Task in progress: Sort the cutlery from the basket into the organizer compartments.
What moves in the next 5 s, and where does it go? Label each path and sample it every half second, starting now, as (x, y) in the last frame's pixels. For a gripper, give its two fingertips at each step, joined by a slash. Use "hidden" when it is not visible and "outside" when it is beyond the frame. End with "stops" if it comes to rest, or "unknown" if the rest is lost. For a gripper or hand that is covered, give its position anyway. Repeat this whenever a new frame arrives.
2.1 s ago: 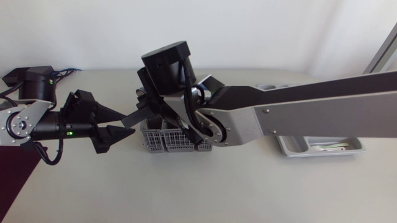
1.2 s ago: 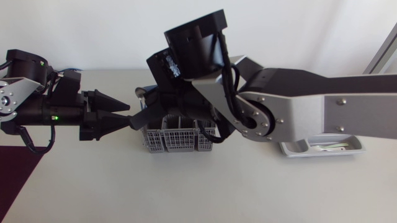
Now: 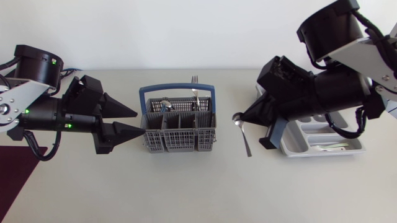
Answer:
small metal spoon: (243, 133) (283, 140) (308, 142) (323, 139) (337, 139) (329, 146) stops
pair of blue chopsticks: (164, 113) (164, 113) (164, 113) (164, 113) (164, 113) (164, 113) (164, 113) (164, 113) (164, 113) (164, 113) (173, 115)
metal fork: (197, 101) (197, 101) (197, 101) (197, 101) (197, 101) (197, 101) (197, 101) (197, 101) (197, 101) (198, 102) (209, 116)
metal spoon: (170, 110) (170, 110) (170, 110) (170, 110) (170, 110) (170, 110) (170, 110) (170, 110) (170, 110) (170, 110) (181, 114)
robot's left gripper: (138, 119)/(146, 138) (140, 120)/(148, 140) (146, 121)/(154, 142) (147, 121)/(156, 142) (150, 123)/(160, 144) (151, 123)/(160, 144) (142, 116)/(152, 138) (129, 121)/(140, 138) (138, 135)/(140, 138) (149, 140)/(149, 140) (143, 134)/(143, 134)
robot's right gripper: (241, 120)/(241, 120) (282, 127)/(282, 127) (306, 137)/(306, 137) (322, 128)/(322, 128) (330, 132)/(330, 132) (328, 138)/(327, 135) (319, 121)/(321, 107) (261, 104)/(268, 91) (224, 103)/(225, 102) (209, 97)/(209, 97) (201, 119)/(201, 119)

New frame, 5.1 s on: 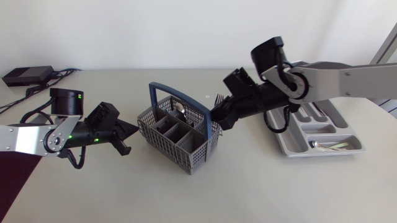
pair of blue chopsticks: (175, 115) (175, 115) (176, 115) (177, 115) (177, 115) (177, 115) (177, 115) (177, 115) (176, 114) (168, 100) (153, 97)
metal fork: (212, 119) (213, 120) (215, 122) (216, 124) (217, 127) stops
robot's left gripper: (139, 133)/(139, 133) (141, 134)/(141, 134) (147, 130)/(147, 130) (137, 113)/(139, 116) (153, 114)/(160, 124) (162, 109)/(170, 121) (166, 105)/(172, 113) (169, 107)/(171, 109) (170, 107)/(170, 107) (163, 97)/(164, 97) (145, 90)/(145, 91)
robot's right gripper: (205, 118)/(205, 118) (233, 116)/(233, 116) (222, 125)/(222, 125) (227, 126)/(228, 124) (231, 130)/(239, 120) (228, 131)/(239, 118) (229, 133)/(239, 120) (224, 137)/(235, 123) (225, 138)/(235, 124) (223, 140)/(234, 125) (219, 143)/(230, 126)

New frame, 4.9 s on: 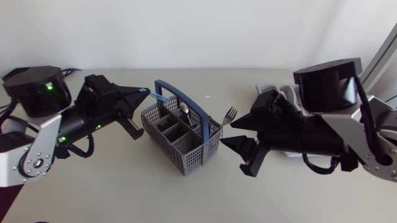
pair of blue chopsticks: (156, 96) (141, 98) (151, 102) (163, 107) (164, 111) (179, 107) (233, 89) (302, 83) (294, 115) (285, 125) (284, 130)
robot's left gripper: (150, 95)/(151, 95) (134, 97)/(134, 98) (143, 96)/(143, 96) (155, 99)/(155, 100) (153, 97)/(153, 97) (148, 78)/(151, 84) (130, 51)/(150, 61) (136, 85)/(157, 104) (138, 97)/(157, 120) (137, 104)/(156, 127) (133, 103)/(153, 127)
robot's right gripper: (220, 142)/(231, 126) (217, 140)/(230, 118) (195, 141)/(209, 115) (170, 142)/(181, 119) (166, 133)/(170, 126) (173, 136)/(174, 135) (237, 103)/(237, 102) (300, 95)/(300, 94) (291, 129)/(292, 129) (284, 131)/(285, 131) (281, 118)/(296, 115)

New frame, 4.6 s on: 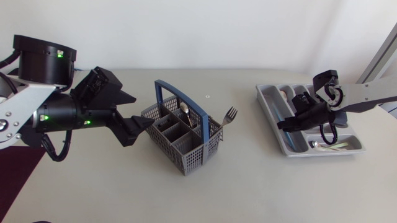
metal fork: (218, 129) (218, 129) (218, 129) (218, 129) (218, 129) (219, 126) (228, 117) (242, 110) (253, 111) (252, 107) (240, 120)
robot's left gripper: (136, 104)/(155, 127) (135, 103)/(154, 127) (150, 112)/(167, 141) (156, 118)/(172, 148) (158, 119)/(174, 150) (163, 119)/(178, 150) (167, 112)/(182, 143) (185, 98)/(200, 130) (208, 104)/(220, 134) (224, 118)/(234, 146) (225, 130)/(231, 150)
robot's right gripper: (283, 131)/(286, 131) (277, 113)/(292, 109) (250, 121)/(265, 111) (230, 127)/(243, 117) (225, 116)/(231, 112) (226, 114)/(226, 114) (236, 96)/(236, 96) (270, 79)/(270, 79) (277, 84)/(277, 84) (273, 80)/(273, 80) (259, 94)/(259, 94)

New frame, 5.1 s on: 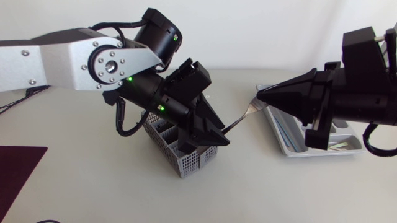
metal fork: (238, 122) (229, 135) (226, 144) (224, 151) (225, 154) (226, 153) (226, 150) (226, 150) (223, 140) (224, 115) (231, 97)
robot's left gripper: (223, 134)/(227, 151) (210, 148)/(211, 160) (203, 167)/(203, 168) (202, 176)/(202, 176) (203, 180)/(203, 180) (205, 183)/(205, 188) (206, 183)/(206, 192) (206, 187)/(206, 187) (204, 176)/(204, 176) (206, 152)/(206, 152) (215, 130)/(215, 130)
robot's right gripper: (256, 96)/(256, 96) (247, 107)/(247, 107) (242, 116)/(242, 116) (239, 124)/(239, 124) (239, 124)/(239, 124) (239, 121)/(239, 121) (240, 120)/(240, 120) (239, 120)/(239, 118) (239, 126)/(251, 104) (250, 114)/(271, 93) (263, 97)/(286, 84)

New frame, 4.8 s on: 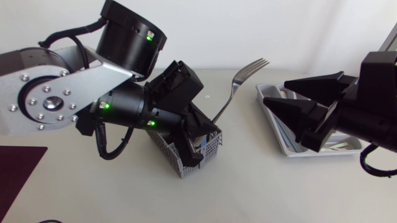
metal fork: (230, 99) (233, 94) (236, 88) (234, 86) (233, 85) (247, 84) (265, 81) (282, 79) (305, 82) (327, 86) (322, 93)
robot's left gripper: (215, 135)/(215, 135) (221, 127)/(221, 127) (227, 114)/(227, 114) (227, 109)/(227, 109) (226, 109)/(226, 109) (226, 109)/(226, 109) (212, 96)/(226, 106) (179, 58)/(202, 70) (156, 56)/(179, 69) (147, 65)/(169, 80) (142, 72)/(164, 86)
robot's right gripper: (261, 100)/(284, 85) (255, 100)/(277, 90) (238, 87)/(258, 80) (230, 82)/(243, 79) (226, 81)/(231, 79) (226, 81)/(227, 81) (235, 84)/(235, 84) (276, 80)/(276, 80) (315, 76)/(315, 76) (323, 86)/(324, 86) (320, 97)/(321, 97)

